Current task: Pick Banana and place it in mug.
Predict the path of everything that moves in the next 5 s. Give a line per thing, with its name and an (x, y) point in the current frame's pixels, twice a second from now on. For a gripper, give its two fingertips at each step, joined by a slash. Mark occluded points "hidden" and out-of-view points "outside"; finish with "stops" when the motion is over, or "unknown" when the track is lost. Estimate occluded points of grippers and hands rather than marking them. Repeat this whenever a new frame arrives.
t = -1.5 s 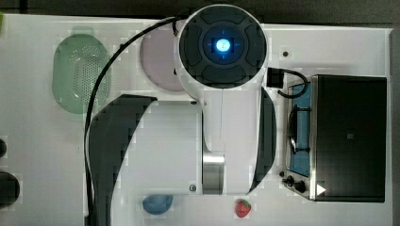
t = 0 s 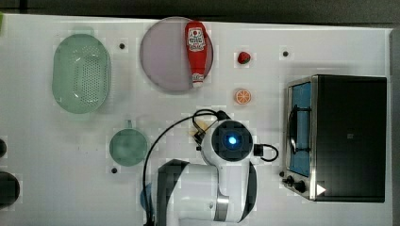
yellow peeled toy banana: (202, 130) (202, 130) (202, 130) (203, 129) (204, 129) (207, 130) (211, 131) hidden (110, 162) hidden hidden
gripper: (224, 164)/(203, 143) (231, 140)/(206, 129) (224, 148)/(200, 141) (217, 140)/(197, 135) (215, 136)/(205, 133) (219, 134)/(207, 131) (227, 145)/(212, 141) (186, 145)/(171, 140) (117, 170)/(105, 165) (103, 154)/(90, 149) (132, 158)/(110, 144)

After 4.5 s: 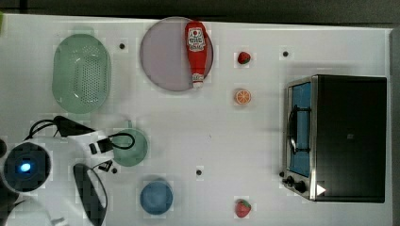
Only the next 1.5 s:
gripper: (102, 155)/(90, 149) (131, 158)/(110, 145) (128, 157)/(102, 139) (148, 143)/(117, 116)

